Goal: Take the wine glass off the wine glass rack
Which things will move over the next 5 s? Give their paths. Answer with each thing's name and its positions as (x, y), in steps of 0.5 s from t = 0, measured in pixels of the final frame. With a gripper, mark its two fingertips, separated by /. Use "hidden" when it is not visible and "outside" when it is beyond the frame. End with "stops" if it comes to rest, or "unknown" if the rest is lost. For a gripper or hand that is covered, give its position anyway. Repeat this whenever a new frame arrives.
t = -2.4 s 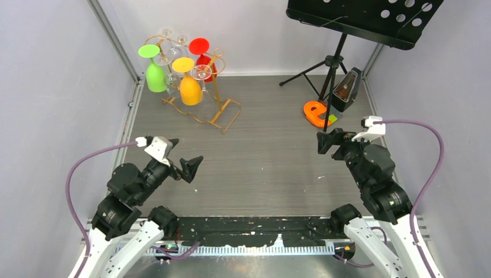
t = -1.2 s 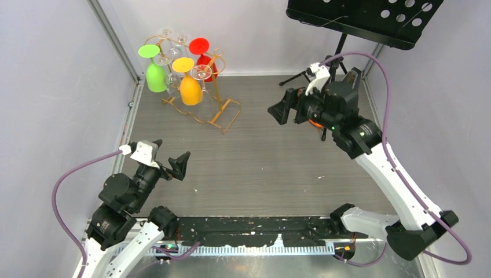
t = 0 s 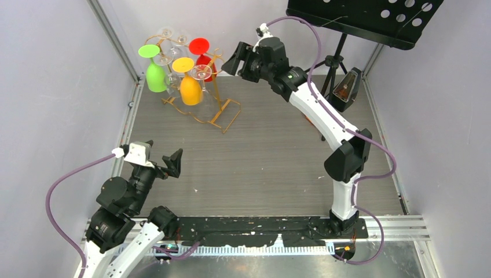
gold wire wine glass rack: (196, 87) (196, 87) (196, 87) (196, 87) (199, 88) (206, 94) (224, 103) (237, 112) (240, 115) stops
tall clear wine glass: (205, 91) (205, 91) (205, 92) (206, 93) (210, 93) (216, 99) (234, 111) (245, 122) (246, 126) stops
green wine glass: (154, 70) (154, 70) (153, 72) (153, 76) (157, 73) (165, 75) (185, 80) (201, 85) stops
yellow-orange wine glass: (188, 83) (188, 83) (188, 83) (188, 86) (191, 86) (198, 90) (217, 100) (231, 109) stops
red wine glass: (203, 61) (203, 61) (203, 61) (201, 62) (207, 63) (216, 67) (237, 78) (254, 89) (257, 92) stops
robot's right gripper: (222, 68)/(238, 73) (216, 65)/(226, 68) (219, 66)/(220, 66) (220, 67)/(220, 67) (224, 68)/(225, 68) (233, 72)/(234, 73) (256, 87)/(257, 88) (272, 102)/(273, 103) (271, 107)/(272, 109) (270, 102)/(278, 112) (311, 117)/(321, 122)

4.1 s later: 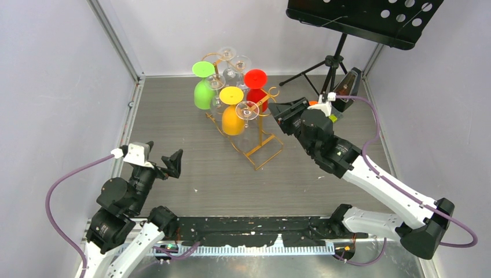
gold wire wine glass rack: (240, 115) (240, 115) (240, 115) (240, 115) (240, 115) (240, 115) (239, 116) (235, 119) (229, 123) stops
tall clear wine glass: (246, 126) (246, 126) (246, 126) (246, 126) (246, 126) (246, 126) (244, 127) (233, 131) (216, 136) (209, 137) (209, 137)
yellow-orange wine glass: (232, 113) (232, 113) (232, 113) (232, 113) (232, 113) (232, 113) (230, 114) (222, 116) (211, 120) (206, 121) (206, 121)
red wine glass: (257, 92) (257, 92) (257, 92) (257, 92) (257, 92) (257, 92) (256, 94) (251, 100) (243, 108) (239, 111) (239, 111)
robot's left gripper: (154, 142)/(181, 148) (154, 142)/(181, 148) (161, 142)/(187, 147) (165, 149)/(190, 148) (170, 155)/(194, 154) (172, 158)/(196, 159) (170, 160)/(193, 161) (169, 162)/(192, 162) (166, 163)/(190, 163) (158, 163)/(183, 163) (154, 155)/(180, 156)
robot's right gripper: (270, 104)/(273, 110) (278, 104)/(287, 113) (315, 127)/(321, 129) (308, 138)/(308, 138) (294, 142)/(294, 142) (284, 135)/(285, 135) (279, 138)/(279, 138) (271, 147)/(271, 148) (257, 158)/(257, 158) (260, 155)/(262, 155) (273, 136)/(287, 136)

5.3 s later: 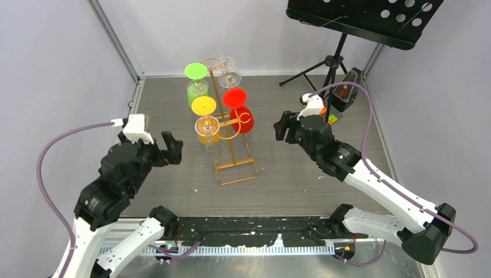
gold wire wine glass rack: (227, 124) (227, 124) (227, 124) (227, 124) (227, 124) (227, 124) (230, 124) (236, 124) (242, 124) stops
tall clear wine glass: (209, 137) (209, 137) (209, 137) (209, 137) (209, 137) (210, 137) (212, 137) (216, 136) stops
green wine glass: (197, 88) (197, 88) (197, 88) (197, 88) (197, 88) (198, 87) (203, 85) (215, 83) (225, 81) stops
yellow-orange wine glass: (206, 121) (206, 121) (206, 121) (206, 121) (206, 121) (207, 121) (210, 120) (217, 118) (223, 118) stops
red wine glass: (239, 111) (239, 111) (239, 111) (239, 111) (239, 111) (240, 111) (244, 112) (251, 114) (257, 117) stops
robot's left gripper: (154, 140)/(181, 141) (155, 120)/(164, 117) (174, 121)/(175, 121) (188, 123)/(188, 123) (193, 113)/(194, 113) (204, 110)/(204, 110) (211, 109)/(211, 109) (224, 108)/(224, 108) (228, 109)/(229, 107) (215, 116)/(217, 113) (199, 111)/(204, 105)
robot's right gripper: (276, 125)/(292, 124) (281, 129)/(298, 128) (283, 134)/(300, 131) (284, 138)/(301, 135) (281, 139)/(298, 136) (280, 139)/(297, 136) (283, 138)/(300, 135) (285, 139)/(302, 135) (290, 140)/(308, 137) (292, 142)/(311, 140) (296, 134)/(318, 132)

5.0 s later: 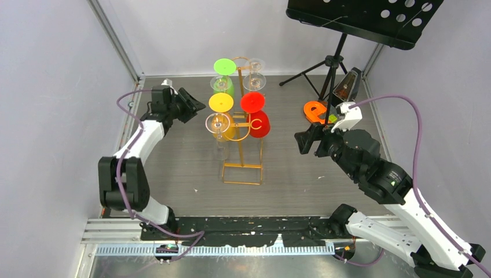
robot's left gripper: (196, 112)/(203, 105) (182, 122)/(198, 111) (177, 130)/(191, 121) (180, 132)/(193, 126) (188, 132)/(199, 128) (197, 128)/(206, 124) (204, 125)/(211, 122) (209, 123)/(213, 122) (211, 122)/(212, 122) (211, 118)/(211, 118) (209, 117)/(209, 116)
robot's right gripper: (296, 134)/(318, 132) (297, 137)/(320, 134) (297, 140)/(320, 137) (296, 141)/(319, 138) (295, 141)/(318, 138) (294, 141)/(317, 138) (294, 143)/(317, 140) stops

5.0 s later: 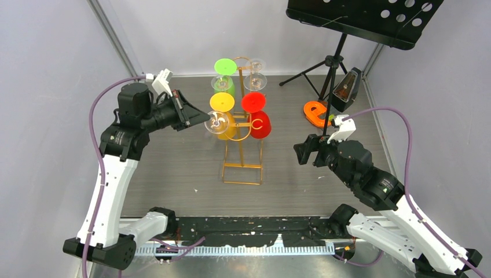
tall clear wine glass: (215, 127) (210, 124) (200, 124) (200, 145) (212, 175) (226, 182) (242, 186) (245, 222) (252, 243) (257, 243) (264, 243)
robot's left gripper: (209, 116)/(209, 116) (203, 113)/(203, 113) (192, 115)/(192, 115) (192, 137)/(193, 137) (206, 165)/(206, 165) (222, 174)/(222, 174) (240, 180)/(240, 181) (256, 187)/(256, 187) (249, 182)/(252, 187) (237, 188)/(254, 208) (219, 202)/(238, 213)
robot's right gripper: (295, 146)/(317, 143) (295, 146)/(317, 143) (294, 146)/(316, 143) (292, 148)/(313, 143) (288, 162)/(306, 154) (285, 174)/(299, 167) (277, 181)/(290, 177) (271, 180)/(281, 179) (274, 180)/(286, 179) (280, 189)/(293, 186) (279, 213)/(290, 209)

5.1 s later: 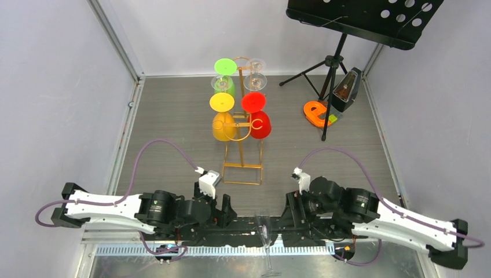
tall clear wine glass: (265, 243) (280, 242) (298, 237) (304, 233) (309, 228) (309, 228) (303, 233) (297, 237) (290, 238) (284, 233) (272, 220)
robot's left gripper: (217, 203)/(236, 213) (217, 206)/(235, 214) (217, 206)/(234, 214) (216, 206)/(233, 214) (215, 205)/(233, 215) (215, 205)/(232, 215) (217, 206)/(233, 217) (216, 205)/(232, 216) (215, 206)/(231, 216) (212, 201)/(228, 211) (204, 192)/(219, 200)
robot's right gripper: (278, 225)/(289, 220) (275, 248)/(287, 241) (283, 252)/(297, 245) (284, 245)/(299, 238) (303, 241)/(320, 234) (304, 242)/(322, 234) (306, 241)/(323, 234) (296, 244)/(305, 240) (293, 246)/(298, 243) (290, 239)/(294, 237) (275, 228)/(279, 225)

